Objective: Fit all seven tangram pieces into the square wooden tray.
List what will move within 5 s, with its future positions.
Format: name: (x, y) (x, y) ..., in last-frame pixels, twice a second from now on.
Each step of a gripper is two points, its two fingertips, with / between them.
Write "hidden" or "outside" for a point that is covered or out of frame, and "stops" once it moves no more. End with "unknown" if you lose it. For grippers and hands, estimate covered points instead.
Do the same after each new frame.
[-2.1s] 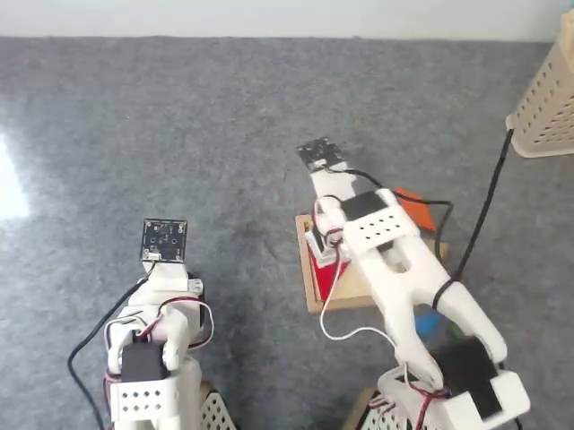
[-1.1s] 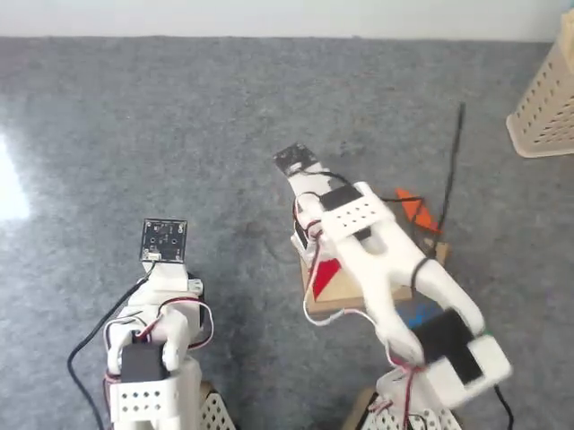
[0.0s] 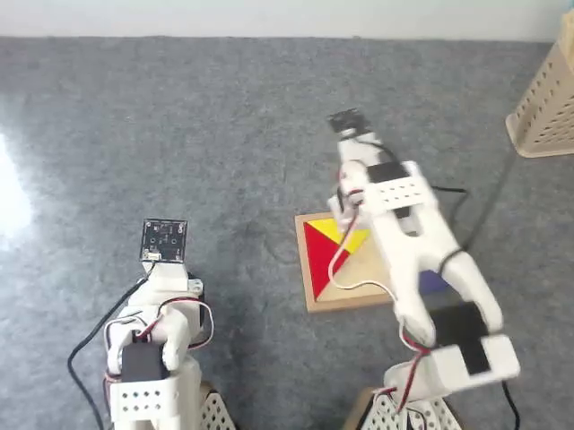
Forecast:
orange parallelogram piece: hidden (416, 210) (416, 210) (426, 210) (415, 221) (373, 248) (368, 264) stops
right gripper: (353, 214)/(363, 211) (403, 206)/(414, 202) (405, 206)/(428, 202) (418, 204)/(435, 202) (408, 213)/(423, 212) (366, 240)/(380, 237) (359, 258)/(374, 255) (359, 254)/(375, 251) (360, 248)/(378, 245) (364, 246)/(382, 242) (369, 250)/(384, 245)

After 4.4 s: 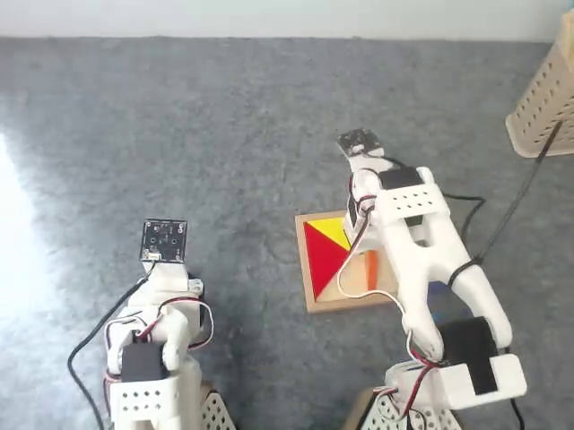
orange parallelogram piece: (371, 266) (372, 266) (372, 265) (372, 265) (374, 263) (383, 255) (383, 255) (382, 254) (381, 246) stops
right gripper: (363, 245)/(381, 241) (368, 249)/(384, 244) (372, 253)/(386, 248) (375, 255)/(388, 251) (378, 252)/(390, 248) (395, 242)/(405, 239) (393, 241)/(404, 239) (387, 248)/(398, 245) (397, 232)/(408, 229) (405, 244)/(416, 241) (423, 251)/(434, 250)

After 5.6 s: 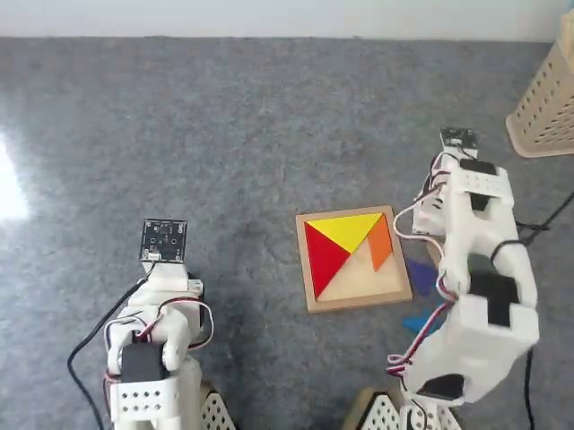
small brown triangle piece: (437, 252) (437, 253) (427, 255) (420, 256) (425, 256) (426, 255) (428, 255) hidden hidden (419, 258) (419, 256)
right gripper: (427, 240)/(448, 242) (422, 240)/(450, 244) (411, 250)/(440, 247) (405, 257)/(433, 250) (412, 258)/(435, 250) (415, 259)/(435, 250) (414, 260)/(434, 249) (407, 261)/(429, 250) (400, 262)/(423, 252) (403, 260)/(427, 252) (406, 260)/(427, 252)

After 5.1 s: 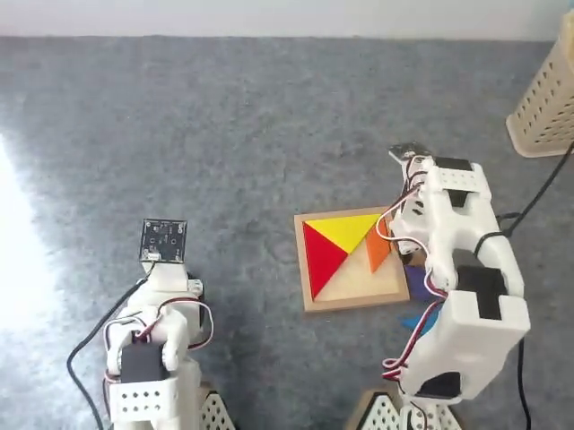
orange parallelogram piece: (378, 244) (378, 244) (378, 244) (378, 244) (378, 244) (378, 244) (378, 244) hidden (405, 243) hidden (406, 245)
small brown triangle piece: (419, 255) (419, 254) hidden hidden hidden hidden (362, 247) hidden (378, 257) (383, 256) (387, 256)
square wooden tray: (351, 260) (351, 260) (351, 260) (351, 260) (351, 260) (351, 260) (357, 259) (374, 256) stops
large red triangle piece: (321, 258) (321, 258) (321, 258) (321, 258) (321, 258) (321, 258) (328, 257) (344, 254) stops
large yellow triangle piece: (344, 230) (344, 230) (344, 230) (344, 230) (344, 230) (344, 230) (351, 229) (369, 227) stops
purple triangle piece: (425, 282) (425, 282) (425, 282) (425, 282) (425, 282) (425, 282) (431, 283) (447, 286) (449, 285) hidden (449, 285)
right gripper: (406, 260)/(427, 252) (408, 260)/(426, 252) (411, 224)/(428, 223) (392, 230)/(409, 229) (373, 235)/(390, 235) (357, 241)/(374, 241) (357, 247)/(374, 246) (358, 252)/(375, 249) (358, 231)/(374, 228) (379, 254)/(392, 251) (405, 251)/(416, 250)

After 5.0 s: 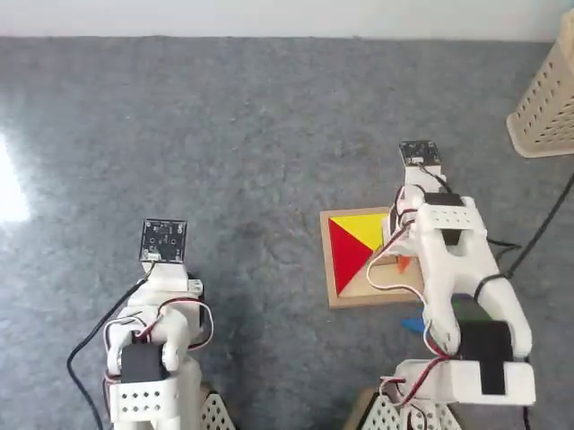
small brown triangle piece: (387, 256) (389, 254) (389, 254) hidden hidden hidden hidden hidden (366, 281) (365, 282) (380, 279)
right gripper: (405, 251)/(416, 250) (410, 241)/(421, 240) (398, 245)/(409, 244) (393, 253)/(404, 250) (390, 261)/(401, 258) (387, 267)/(398, 263) (384, 267)/(395, 264) (382, 267)/(393, 264) (378, 267)/(389, 264) (374, 268)/(385, 264) (392, 262)/(403, 261)

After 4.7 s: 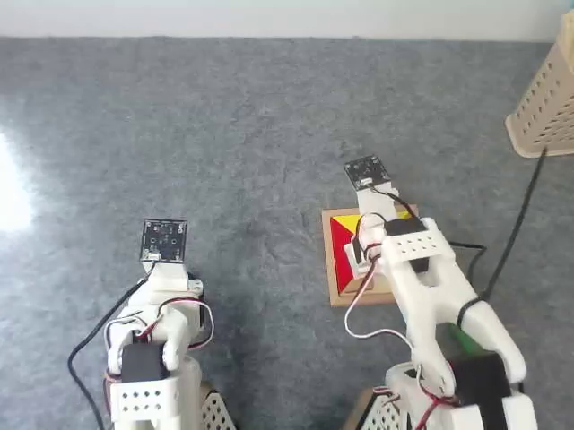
small brown triangle piece: (365, 282) (382, 280) (387, 282) (387, 282) (386, 282) (386, 282) hidden hidden hidden hidden (383, 255)
right gripper: (372, 268)/(383, 264) (396, 260)/(406, 258) (404, 253)/(415, 252) (389, 266)/(400, 263) (401, 268)/(412, 266) (394, 268)/(405, 266) (375, 282)/(386, 277) (376, 282)/(387, 277) (381, 270)/(391, 266) (385, 258)/(396, 255) (386, 254)/(397, 251)

